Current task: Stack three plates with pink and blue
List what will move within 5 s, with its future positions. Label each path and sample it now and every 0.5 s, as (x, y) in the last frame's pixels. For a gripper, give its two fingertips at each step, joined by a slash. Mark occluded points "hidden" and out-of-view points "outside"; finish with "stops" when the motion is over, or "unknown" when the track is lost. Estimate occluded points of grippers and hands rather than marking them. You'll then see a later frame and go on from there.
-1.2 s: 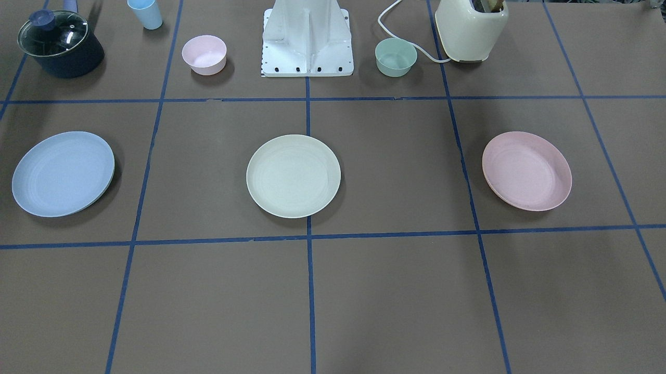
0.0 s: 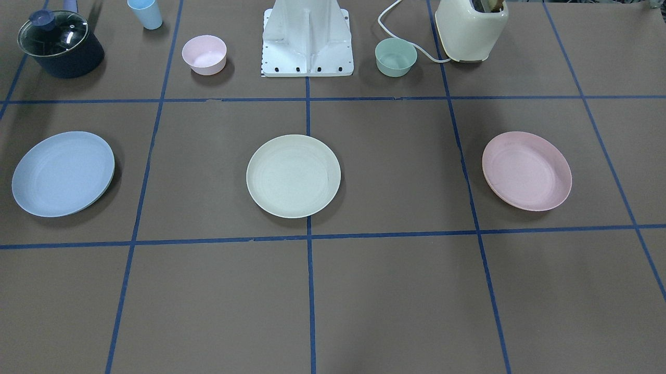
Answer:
pink plate: (527, 170) (527, 170) (527, 170) (527, 170) (523, 170) (506, 167) (486, 162) (466, 158) (428, 151) (387, 144) (357, 140)
robot's left gripper: outside (664, 166)/(629, 159) (609, 163)/(580, 160) (578, 165)/(552, 164) (563, 166)/(552, 165) (556, 163)/(555, 163) (557, 157)/(556, 157) (528, 152)/(526, 151) (443, 135)/(442, 135) (411, 129)/(410, 129) (407, 128)/(405, 128)
robot's right gripper: outside outside outside outside outside outside outside outside (20, 173)/outside (32, 172)/outside (31, 176)/(17, 179)

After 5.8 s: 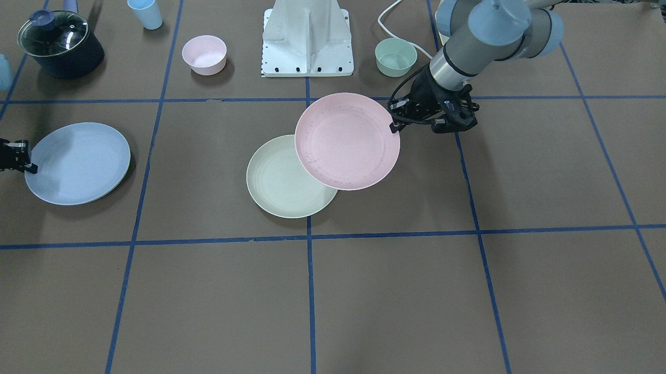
pink plate: (347, 141) (323, 154) (301, 166) (298, 170) (295, 173) stops
blue plate: (77, 163) (80, 165) (84, 166) (94, 168) (103, 171) (149, 172) (222, 174) (264, 173) (290, 170) stops
robot's left gripper: (395, 129)/(393, 129) (364, 135)/(362, 135) (345, 151)/(343, 152) (340, 155)/(338, 156) (353, 150)/(327, 154) (387, 153)/(354, 154) (443, 157)/(406, 153) (459, 157)/(422, 150) (461, 157)/(424, 151) (462, 158)/(425, 152) (503, 162)/(464, 154)
robot's right gripper: (40, 171)/(36, 172) (39, 168)/(37, 169) (40, 172)/(38, 172) (41, 171)/(40, 171) (48, 172)/(47, 173) (99, 178)/(97, 178) (177, 178)/(175, 178) (238, 167)/(237, 167) (249, 163)/(246, 164) (253, 163)/(226, 168) (195, 176)/(157, 179)

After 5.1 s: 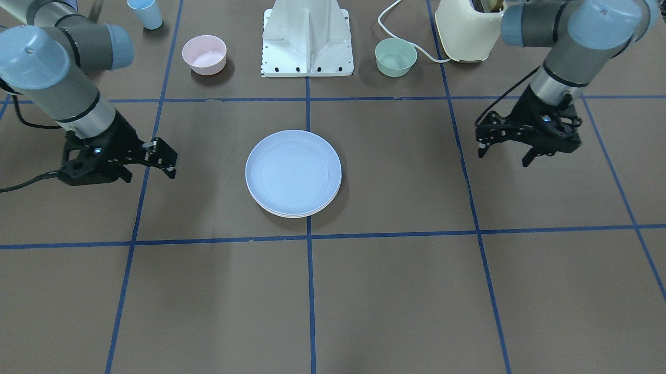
robot's left gripper: (520, 164)/(480, 155) (648, 168)/(598, 155) outside outside outside outside outside outside outside stops
robot's right gripper: (175, 176)/(135, 180) (60, 168)/(12, 177) outside outside outside outside outside stops

